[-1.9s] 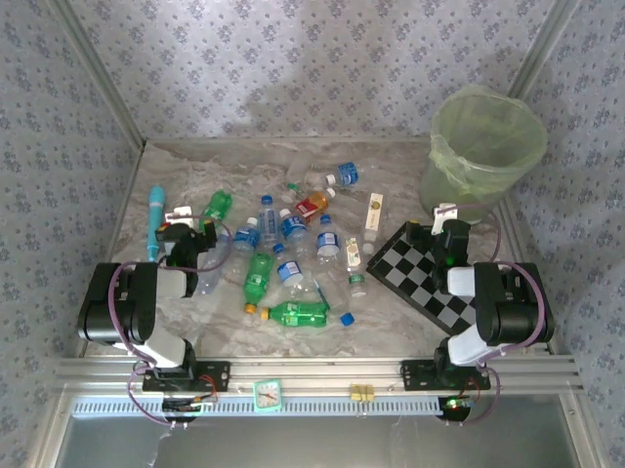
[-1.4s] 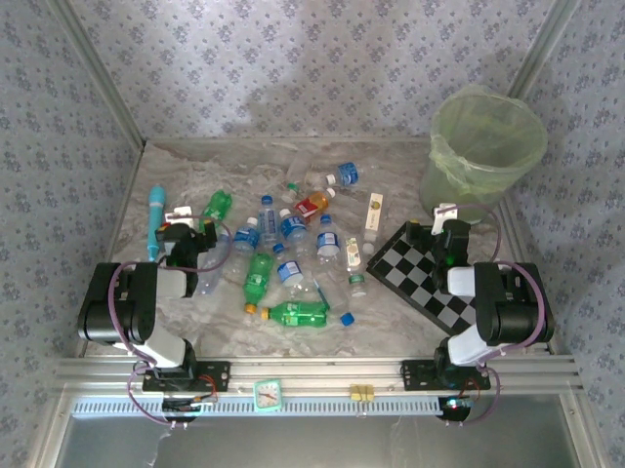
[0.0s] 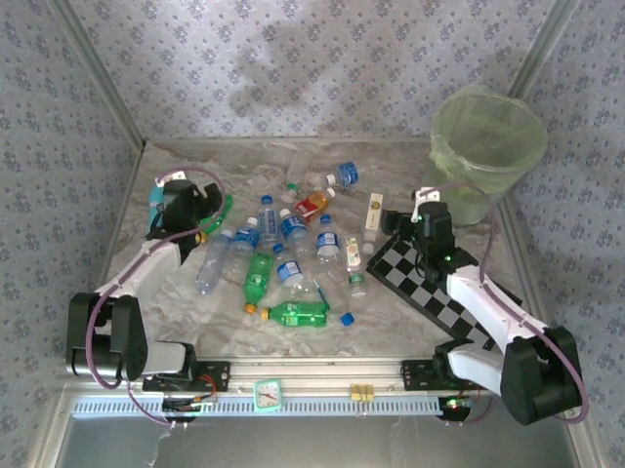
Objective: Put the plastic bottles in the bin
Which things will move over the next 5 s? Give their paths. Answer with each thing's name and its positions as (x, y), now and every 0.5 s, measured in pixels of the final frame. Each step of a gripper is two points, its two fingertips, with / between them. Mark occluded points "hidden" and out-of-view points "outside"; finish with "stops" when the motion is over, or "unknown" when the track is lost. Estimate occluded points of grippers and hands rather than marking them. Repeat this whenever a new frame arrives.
clear bottle with cream label: (373, 220) (373, 220) (373, 220) (371, 219) (385, 169) (462, 130) (499, 116) (486, 135) hidden hidden hidden
robot's left gripper: (178, 203)/(210, 190) (231, 215)/(259, 202) (237, 230)/(265, 218) (236, 229)/(264, 216) (237, 225)/(265, 212) (241, 223)/(269, 210) (242, 223)/(270, 210) (242, 223)/(270, 210) (238, 222)/(266, 208) (201, 203)/(228, 186) (194, 214)/(224, 202)
robot's right gripper: (390, 211)/(425, 213) (361, 205)/(392, 213) (359, 212)/(386, 219) (365, 215)/(381, 219) (374, 165)/(392, 168) (475, 114)/(493, 123) (493, 105)/(510, 115) (472, 140)/(488, 148) (465, 127)/(495, 138) (431, 122)/(469, 130) (355, 174)/(391, 175)

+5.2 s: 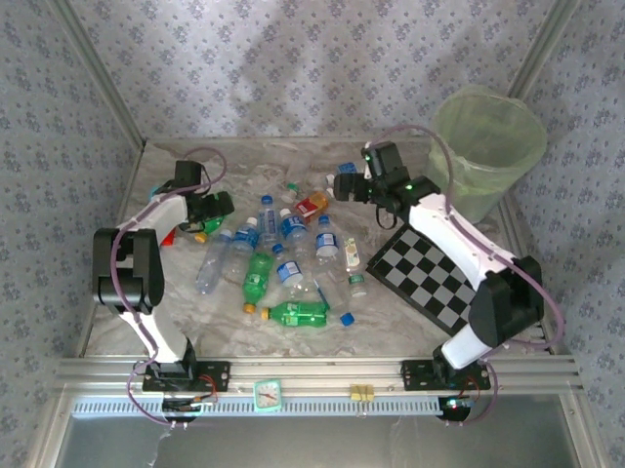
green plastic bottle: (214, 214) (214, 214) (213, 214) (239, 210) (265, 206) (291, 203) (306, 193) (366, 151) (447, 104) (473, 136) hidden
robot's left gripper: (196, 220)/(226, 208) (198, 226)/(225, 217) (205, 227)/(221, 222) (208, 210)/(221, 206) (269, 212)/(281, 211) (289, 218)/(300, 218) (288, 216)/(310, 218) (256, 209)/(285, 204) (239, 219)/(267, 207) stops
robot's right gripper: (341, 186)/(376, 186) (331, 197)/(365, 197) (330, 198)/(365, 198) (325, 202)/(359, 203) (300, 203)/(328, 204) (292, 192)/(310, 192) (301, 188)/(312, 189) (363, 130)/(380, 130) (455, 88)/(479, 91) (478, 127)/(498, 131) (459, 146)/(478, 150)

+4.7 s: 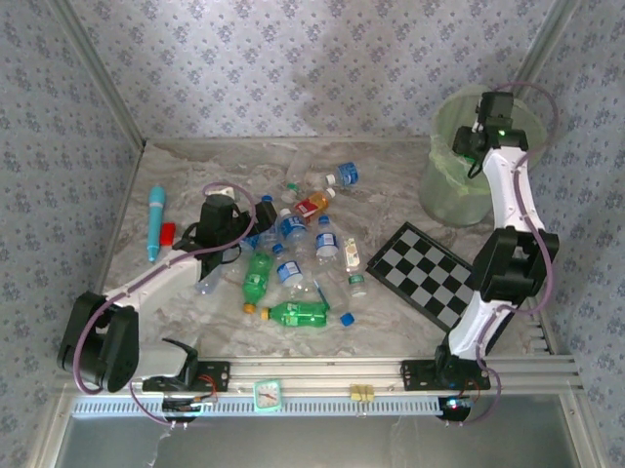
clear bottle with white and green label: (353, 264) (353, 264) (353, 264) (353, 264) (353, 264) (353, 264) (353, 264) (353, 254) (360, 225) (412, 137) (459, 126)
robot's left gripper: (242, 220)/(270, 209) (243, 220)/(270, 209) (241, 219)/(269, 208) (228, 224)/(254, 209) (234, 229)/(259, 213) (239, 229)/(263, 213) (240, 228)/(264, 213) (240, 230)/(264, 214) (241, 228)/(265, 213) (245, 226)/(269, 211) (246, 225)/(271, 210)
robot's right gripper: (464, 143)/(483, 147) (456, 145)/(480, 152) (448, 117)/(483, 123) (360, 185)/(391, 184) (335, 238)/(364, 237) (340, 249)/(364, 246) (340, 250)/(363, 247) (342, 249)/(359, 247) (347, 209)/(365, 208) (406, 114)/(427, 115) (501, 74)/(524, 81)

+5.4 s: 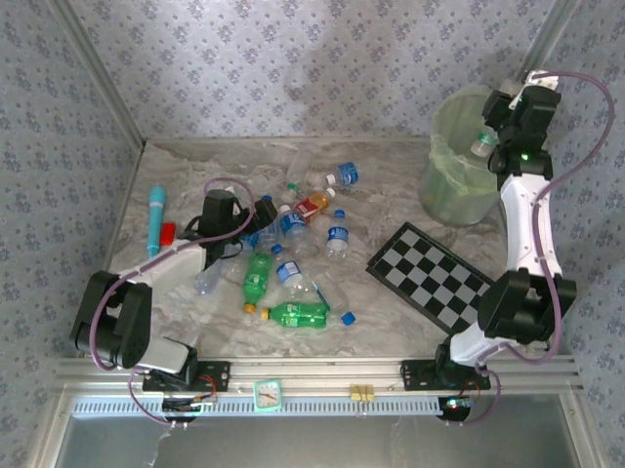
clear bottle with white and green label: (497, 118) (478, 139) hidden hidden hidden hidden hidden hidden hidden hidden hidden
unlabelled clear bottle with white cap: (214, 262) (214, 262) (214, 262) (214, 262) (214, 262) (214, 262) (212, 261) (210, 260) (208, 256) (212, 235) (234, 204)
robot's left gripper: (247, 223)/(272, 209) (247, 223)/(272, 208) (241, 222)/(267, 208) (238, 223)/(264, 209) (211, 225)/(239, 210) (190, 268)/(220, 251) (191, 283)/(220, 265) (198, 283)/(224, 268) (204, 276)/(220, 267) (205, 257)/(218, 248) (251, 219)/(262, 217)
robot's right gripper: (501, 96)/(521, 103) (473, 130)/(491, 137) (461, 142)/(480, 150) (460, 130)/(493, 144) (453, 111)/(493, 122) (368, 154)/(406, 154) (347, 175)/(382, 174) (342, 176)/(377, 175) (341, 176)/(376, 176) (330, 179)/(362, 178) (295, 178)/(318, 176)

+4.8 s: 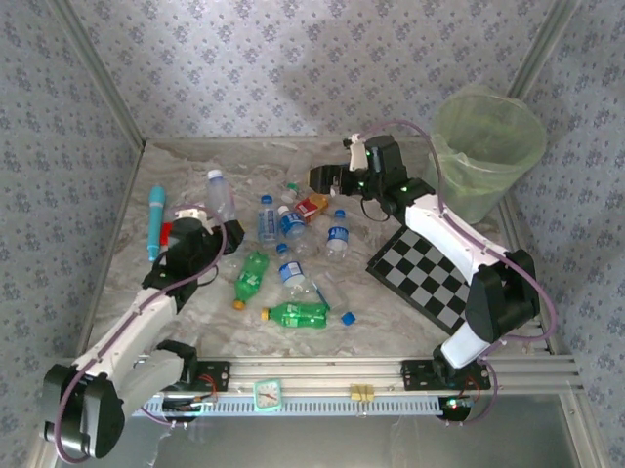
unlabelled clear bottle with white cap: (223, 207) (251, 201) (280, 195) (325, 177) (396, 140) (474, 106) (489, 120) (473, 140) hidden hidden hidden
robot's left gripper: (226, 229)/(238, 225) (278, 214)/(288, 214) (292, 215)/(301, 216) (288, 214)/(309, 217) (263, 214)/(290, 210) (254, 219)/(282, 210) (259, 209)/(287, 201) (255, 207)/(282, 197) (250, 206)/(277, 196) (228, 205)/(257, 192) (209, 245)/(240, 232)
robot's right gripper: (311, 177)/(338, 176) (284, 184)/(305, 181) (282, 187)/(298, 186) (292, 188)/(303, 188) (341, 163)/(357, 162) (467, 94)/(488, 98) (489, 105)/(509, 110) (467, 136)/(487, 139) (458, 125)/(496, 131) (414, 114)/(458, 113) (352, 167)/(390, 162)

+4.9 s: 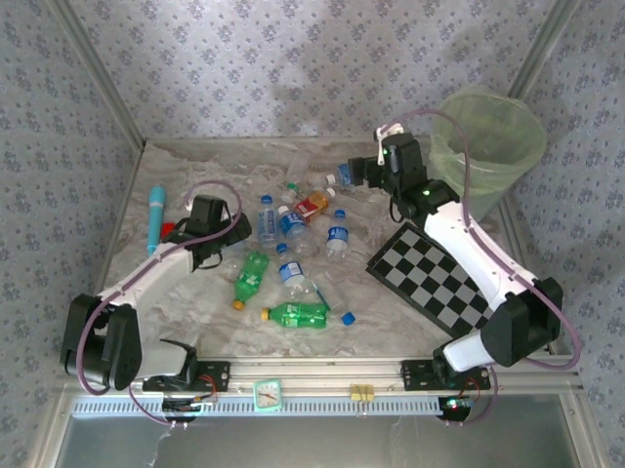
blue-labelled bottle with white cap: (232, 246) (231, 243) (231, 243) (230, 240) (258, 213) (286, 194) (301, 192) (308, 195) (341, 167) (424, 117) (478, 115)
robot's left gripper: (211, 238)/(242, 225) (214, 260)/(244, 247) (224, 261)/(246, 252) (227, 259)/(244, 251) (239, 222)/(256, 217) (286, 212)/(301, 213) (300, 209)/(314, 211) (299, 210)/(317, 213) (270, 203)/(298, 202) (255, 210)/(282, 203) (250, 216)/(277, 205)
robot's right gripper: (358, 161)/(396, 157) (334, 184)/(369, 180) (332, 187)/(367, 183) (331, 187)/(365, 183) (311, 188)/(341, 182) (286, 186)/(306, 184) (292, 188)/(310, 189) (296, 190)/(308, 190) (326, 172)/(341, 171) (415, 105)/(437, 106) (480, 104)/(503, 109)

